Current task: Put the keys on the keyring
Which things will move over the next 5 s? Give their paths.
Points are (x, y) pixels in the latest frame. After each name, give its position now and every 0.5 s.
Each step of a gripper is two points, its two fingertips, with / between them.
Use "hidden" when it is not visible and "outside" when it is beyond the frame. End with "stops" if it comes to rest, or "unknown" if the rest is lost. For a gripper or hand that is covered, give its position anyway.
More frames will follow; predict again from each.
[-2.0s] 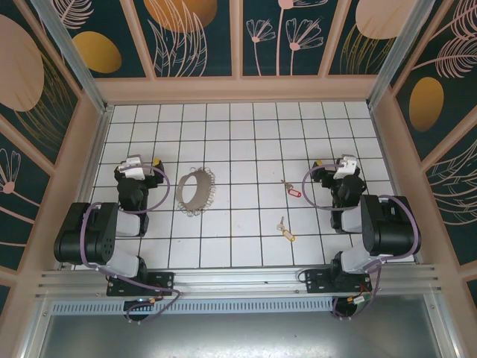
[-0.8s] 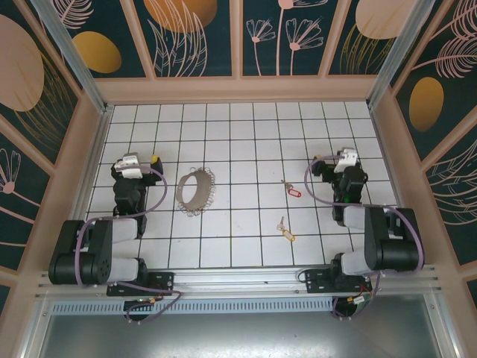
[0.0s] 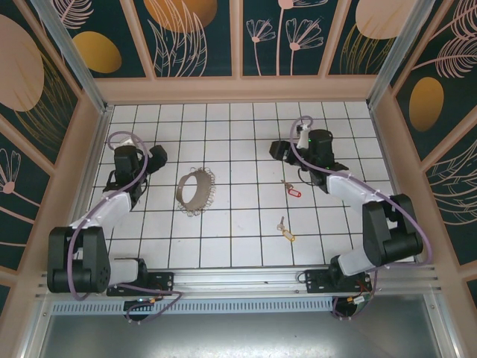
metal keyring holder with small rings: (196, 192) (196, 192) (198, 192) (199, 192) (201, 191) (202, 191) (203, 190) (207, 190) (217, 176) (227, 152) (230, 147)
robot's left gripper: (138, 162)/(159, 150) (162, 175)/(176, 165) (175, 187)/(187, 178) (179, 188)/(191, 181) (182, 187)/(194, 181) (183, 187)/(194, 181) (185, 188)/(196, 182) (182, 186)/(194, 180) (186, 169)/(196, 160) (200, 141)/(207, 135) (211, 138)/(214, 136)
robot's right gripper: (272, 146)/(287, 149) (234, 162)/(245, 164) (218, 167)/(228, 169) (215, 174)/(225, 176) (215, 176)/(223, 178) (211, 177)/(219, 179) (209, 178)/(215, 179) (214, 179)/(216, 179) (236, 158)/(236, 158) (246, 139)/(246, 139) (246, 137)/(246, 138)

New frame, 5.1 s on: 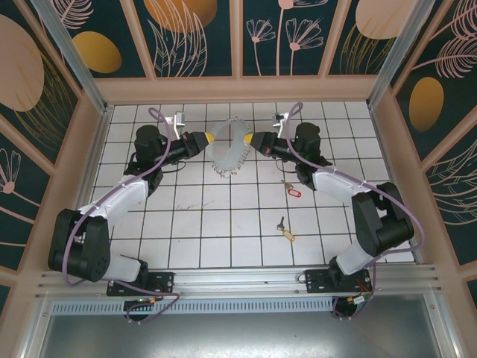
metal keyring holder with small rings: (230, 147) (229, 135) (233, 124) (239, 135) (241, 138) stops
robot's left gripper: (212, 137)/(213, 137) (211, 124)/(211, 124) (221, 111)/(221, 111) (226, 122)/(226, 123) (226, 124)/(226, 124) stops
robot's right gripper: (246, 138)/(246, 138) (267, 129)/(279, 130) (290, 141)/(302, 139) (266, 167)/(273, 161) (256, 166)/(260, 162) (254, 160)/(256, 158) (251, 157)/(254, 154) (255, 154)/(259, 151) (259, 153)/(262, 150) (254, 153)/(258, 150) (253, 151)/(256, 149)

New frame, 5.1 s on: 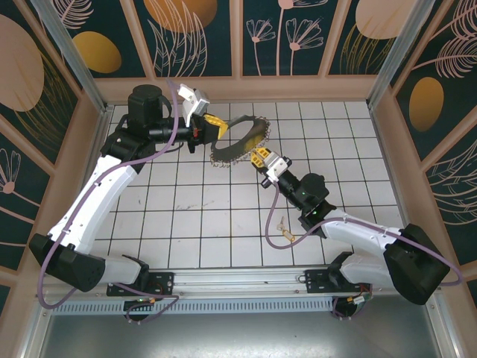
metal keyring holder with small rings: (241, 140) (241, 140) (240, 139) (242, 138) (241, 139) (239, 139) (239, 141) (241, 144) (243, 153) (242, 171) (237, 181)
robot's left gripper: (226, 126)/(226, 127) (226, 126)/(226, 127) (224, 123)/(225, 124) (226, 123)/(226, 124) (224, 123)/(225, 124) (224, 124)/(224, 124) (221, 124)/(221, 124) (222, 124)/(222, 125) (215, 134)/(220, 134) (207, 145)/(213, 145) (213, 162)/(217, 165)
robot's right gripper: (253, 151)/(256, 149) (255, 150)/(255, 149) (258, 148)/(258, 148) (261, 148)/(261, 147) (262, 148)/(262, 148) (262, 149)/(262, 149) (258, 150)/(258, 150) (262, 150)/(262, 150) (261, 150)/(261, 150) (249, 156)/(249, 156) (240, 173)/(240, 173)

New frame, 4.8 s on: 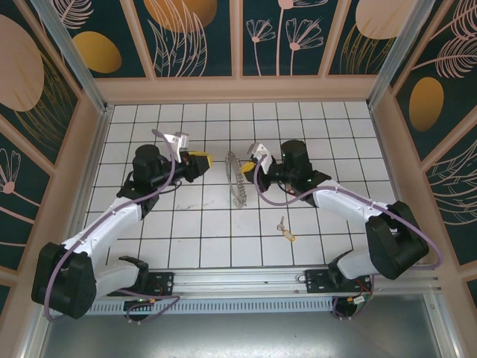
metal keyring holder with small rings: (236, 179) (238, 185) (238, 196) stops
robot's left gripper: (207, 155)/(212, 157) (217, 172)/(220, 177) (219, 182)/(222, 190) (226, 185)/(228, 193) (232, 184)/(234, 191) (235, 184)/(237, 191) (236, 185)/(237, 191) (238, 187)/(239, 191) stops
robot's right gripper: (242, 170)/(242, 170) (239, 180)/(239, 180) (240, 187)/(240, 187) (240, 187)/(240, 187) (241, 189)/(241, 188) stops

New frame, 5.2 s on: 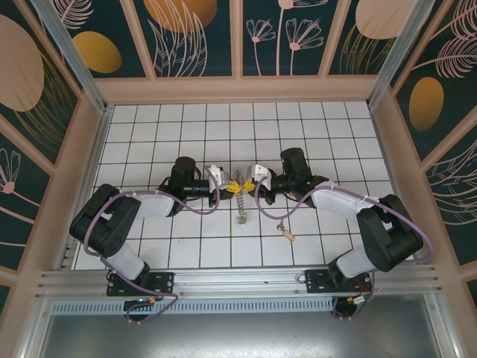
robot's right gripper: (244, 189)/(244, 189) (244, 189)/(244, 189) (248, 181)/(251, 173) (281, 183)/(287, 183) (277, 222)/(282, 222) (280, 228)/(285, 228) (284, 227)/(284, 227) stops

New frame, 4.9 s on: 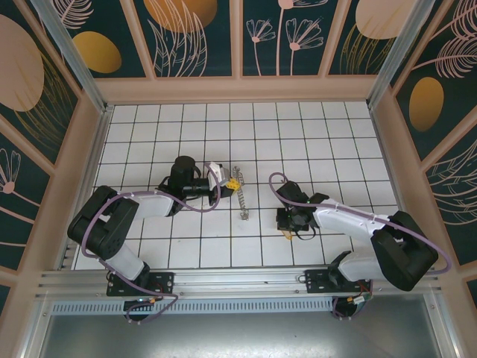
key with yellow tag: (285, 229) (285, 229) (285, 229) (277, 221) (265, 208) (256, 203) (248, 198) (241, 194) (238, 192) stops
robot's right gripper: (283, 224)/(285, 224) (282, 224)/(285, 224) (283, 224)/(285, 224) (279, 215)/(279, 215) (265, 201)/(265, 201) (258, 200)/(258, 200) (247, 194)/(247, 194) (239, 189)/(239, 189) (238, 188)/(238, 188) (237, 187)/(237, 187) (241, 183)/(241, 183)

